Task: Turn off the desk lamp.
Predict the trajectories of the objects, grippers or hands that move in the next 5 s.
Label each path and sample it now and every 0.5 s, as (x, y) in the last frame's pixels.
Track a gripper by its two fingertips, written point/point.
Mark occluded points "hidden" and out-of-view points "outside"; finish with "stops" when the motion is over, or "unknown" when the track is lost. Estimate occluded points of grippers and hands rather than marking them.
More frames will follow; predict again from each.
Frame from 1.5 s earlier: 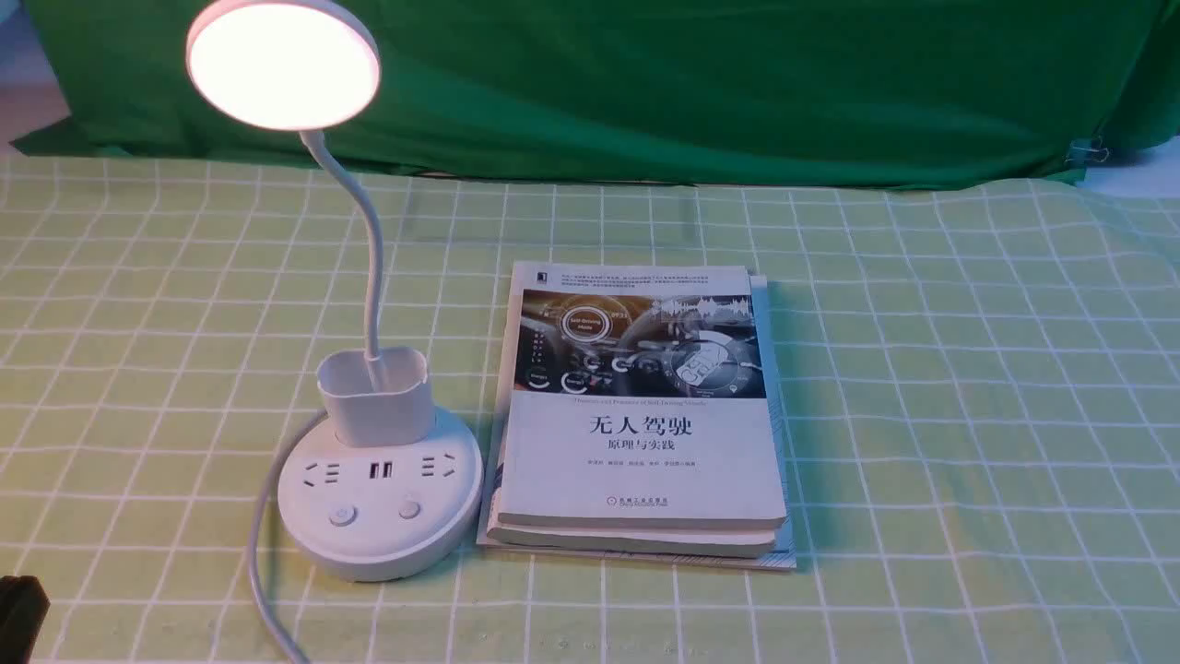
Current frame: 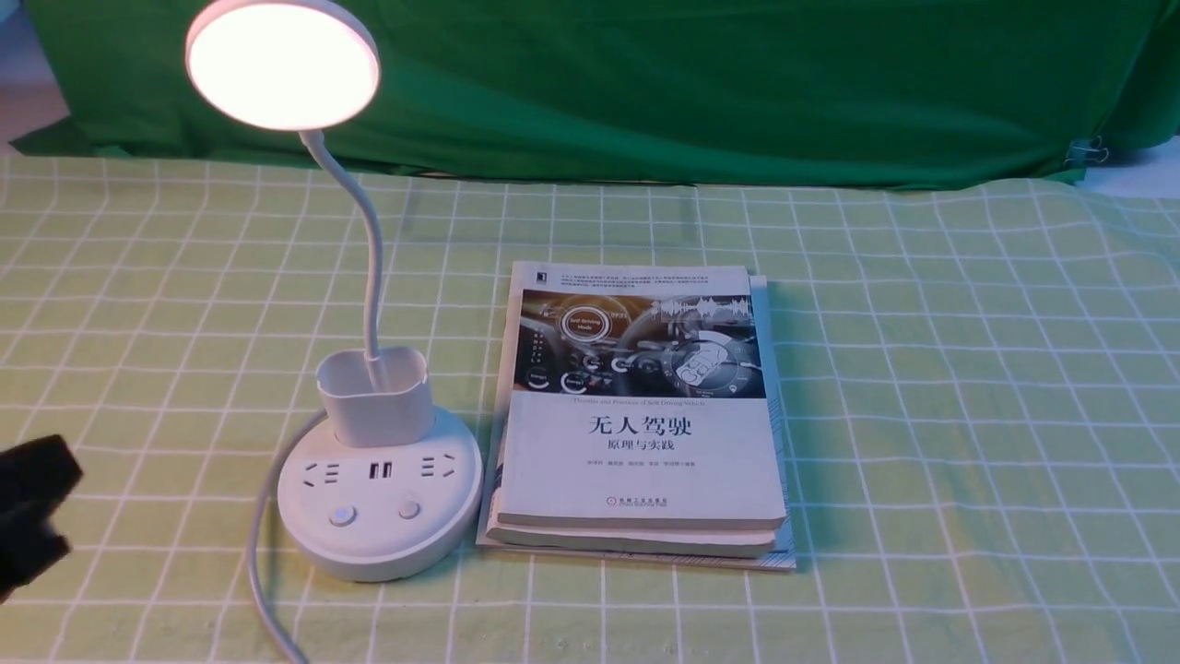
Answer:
robot's left gripper: (36, 459)/(37, 459) (311, 560)/(311, 560) (414, 511)/(415, 511) (414, 515)/(414, 515) (409, 516)/(409, 516) (407, 518)/(407, 518) (407, 496)/(407, 496) (415, 517)/(415, 518) (373, 494)/(373, 494) (272, 501)/(272, 501) (247, 504)/(247, 504)

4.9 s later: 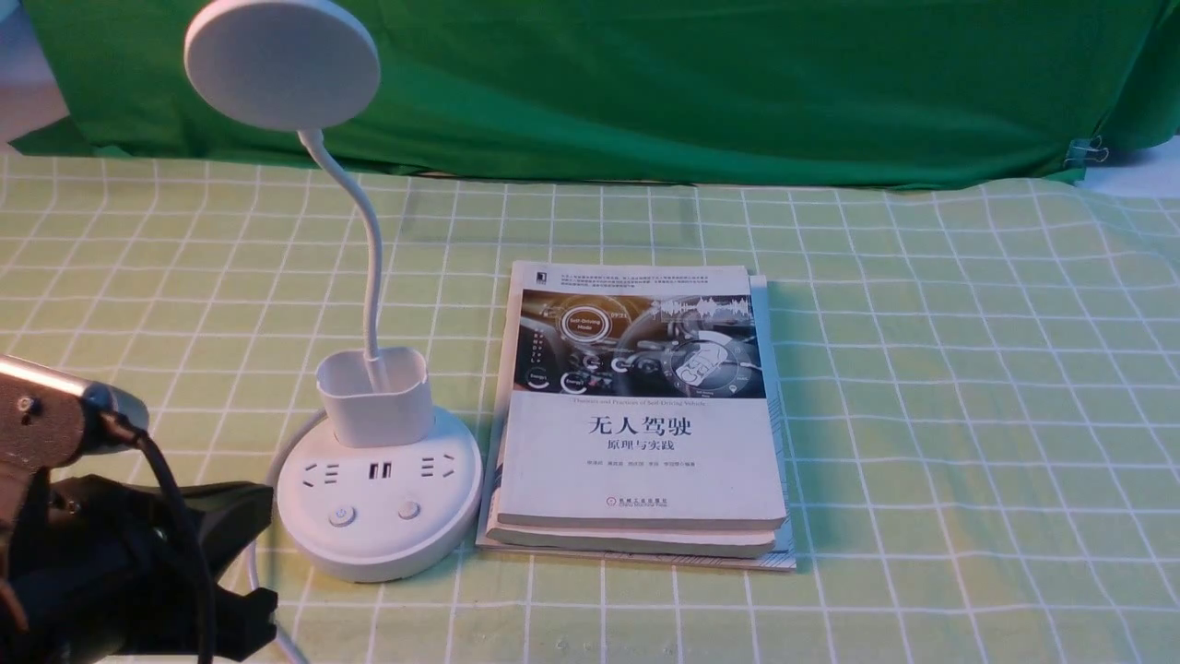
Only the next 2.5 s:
robot's left gripper: (249, 506)/(249, 506) (36, 478)/(37, 478) outside stops

